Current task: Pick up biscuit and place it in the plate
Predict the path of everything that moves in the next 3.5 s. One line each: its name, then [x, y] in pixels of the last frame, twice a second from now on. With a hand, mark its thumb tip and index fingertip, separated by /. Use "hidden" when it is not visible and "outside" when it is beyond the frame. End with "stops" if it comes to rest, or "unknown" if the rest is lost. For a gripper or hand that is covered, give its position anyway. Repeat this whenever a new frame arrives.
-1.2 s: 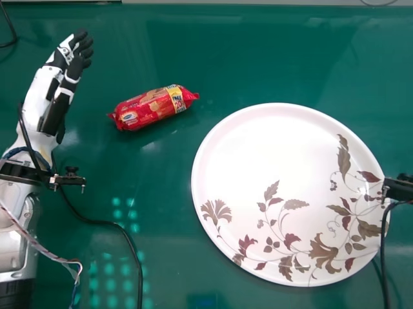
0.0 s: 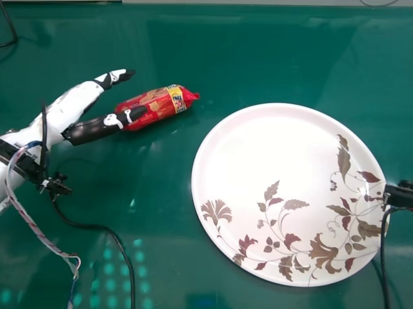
white and black robot hand: [145, 109]/[134, 72] [153, 113]/[139, 77] [161, 116]/[144, 82] [164, 119]/[147, 87] [165, 122]/[148, 92] stops

